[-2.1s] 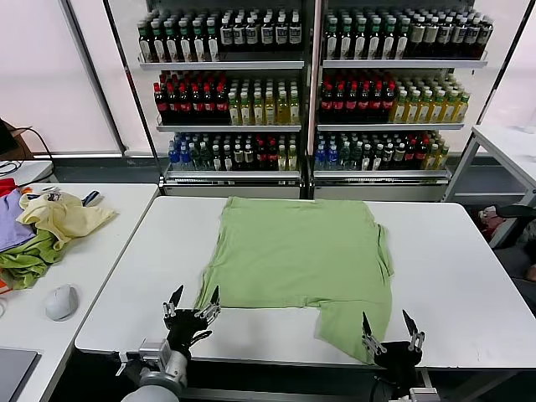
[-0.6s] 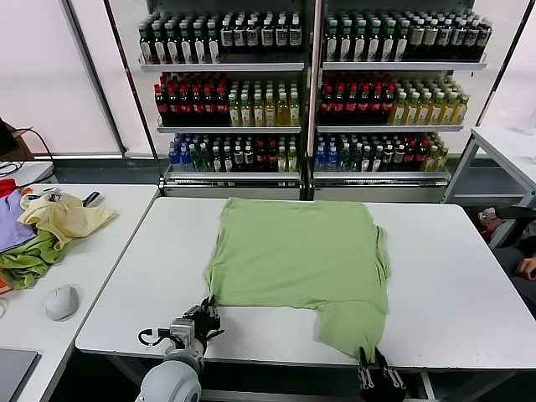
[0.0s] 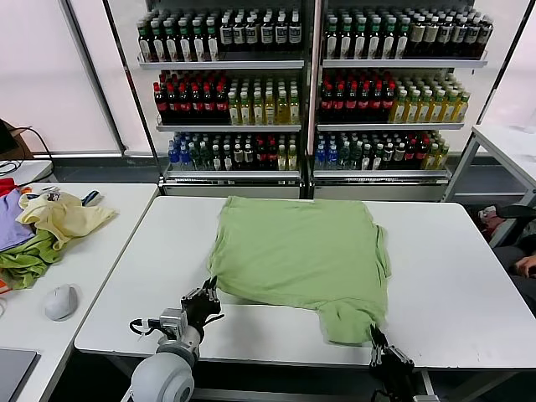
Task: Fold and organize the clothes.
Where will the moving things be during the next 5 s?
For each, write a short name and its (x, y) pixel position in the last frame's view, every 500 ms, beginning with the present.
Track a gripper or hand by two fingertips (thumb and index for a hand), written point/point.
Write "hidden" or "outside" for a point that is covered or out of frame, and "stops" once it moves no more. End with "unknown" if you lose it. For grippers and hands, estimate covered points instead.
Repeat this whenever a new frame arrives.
light green T-shirt: (303, 260) (303, 249) (301, 240) (300, 237) (300, 236) (301, 236) (301, 236) (299, 240) (304, 257) (305, 275) (304, 282)
robot's left gripper: (214, 277)/(216, 277) (218, 259)/(220, 259) (221, 244)/(223, 244) (221, 238)/(228, 239) (203, 241)/(228, 245) (205, 251)/(229, 253) (216, 256)/(222, 257) (214, 261)/(216, 261) (215, 285)/(217, 285) (204, 318)/(212, 318) (184, 307)/(213, 309)
robot's right gripper: (379, 310)/(376, 310) (385, 263)/(383, 263) (383, 231)/(380, 231) (369, 224)/(364, 225) (387, 239)/(364, 242) (393, 265)/(363, 267) (383, 274)/(367, 275) (381, 279)/(377, 279) (390, 296)/(387, 297) (399, 317)/(389, 318) (407, 289)/(377, 292)

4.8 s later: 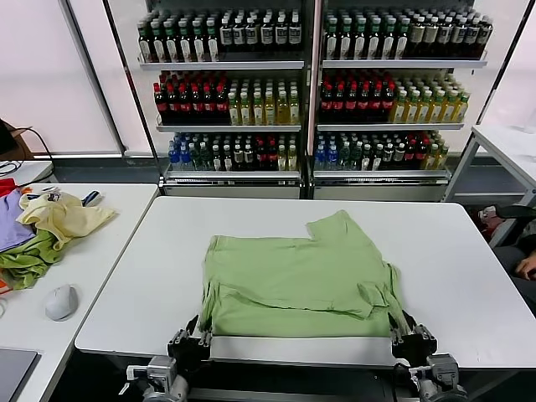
light green T-shirt: (304, 282) (304, 282) (303, 282) (302, 282) (300, 281) (298, 282) (296, 283) (297, 288) (298, 293) (299, 298) (299, 297)
human hand on the right: outside outside (533, 138)/(514, 163) (531, 141)/(514, 169) (528, 144)/(513, 176) outside outside outside outside outside outside
robot's left gripper: (193, 318)/(211, 319) (184, 285)/(217, 285) (199, 248)/(229, 248) (199, 238)/(227, 238) (205, 241)/(226, 241) (217, 247)/(221, 247) (218, 240)/(219, 240) (219, 241)/(221, 241) (218, 265)/(219, 265) (210, 272)/(224, 273) (197, 284)/(224, 284)
robot's right gripper: (406, 307)/(384, 310) (400, 261)/(367, 263) (374, 224)/(345, 225) (366, 213)/(340, 214) (355, 223)/(336, 223) (346, 232)/(342, 232) (348, 227)/(346, 227) (363, 227)/(361, 227) (372, 255)/(369, 255) (380, 265)/(366, 265) (389, 269)/(358, 269)

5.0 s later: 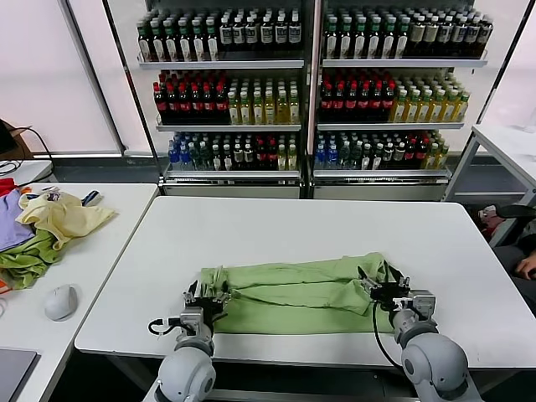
light green T-shirt: (299, 297) (291, 296) (229, 289) (233, 284) (258, 283) (260, 287) (259, 287) (259, 287) (257, 287) (244, 284) (192, 269)
human hand on the right: outside (531, 178)/(514, 202) (532, 118)/(505, 153) outside outside outside outside outside outside (522, 153)/(521, 178) (521, 103)/(513, 132)
robot's left gripper: (197, 284)/(224, 284) (201, 290)/(209, 289) (144, 268)/(146, 268) (180, 244)/(183, 243) (256, 247)/(260, 246) (273, 253)/(293, 249) (210, 265)/(239, 260) (200, 276)/(226, 276) (213, 284)/(221, 284) (211, 278)/(213, 277) (148, 240)/(150, 238)
robot's right gripper: (389, 269)/(358, 269) (390, 267)/(357, 267) (390, 261)/(357, 261) (392, 260)/(359, 260) (394, 259)/(361, 259) (392, 260)/(359, 259) (389, 260)/(356, 260) (390, 260)/(357, 260) (390, 259)/(357, 259) stops

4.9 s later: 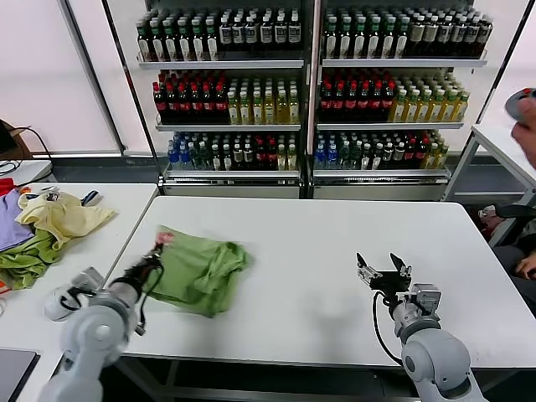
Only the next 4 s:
light green T-shirt: (197, 271) (172, 261) (232, 257) (266, 260) (273, 263) (284, 260) (300, 255) (317, 249) (319, 249)
robot's left gripper: (163, 249)/(165, 247) (169, 225)/(171, 224) (268, 238)/(270, 238) (302, 230)/(316, 230) (236, 227)/(267, 226) (190, 243)/(223, 241) (184, 250)/(218, 248) (187, 253)/(221, 251) (192, 254)/(226, 253)
robot's right gripper: (390, 256)/(357, 256) (390, 255)/(357, 255) (398, 254)/(365, 253) (398, 250)/(364, 249) (367, 250)/(336, 250) (331, 251)/(303, 253) (323, 255)/(310, 256) (352, 238)/(349, 239) (381, 225)/(360, 229)

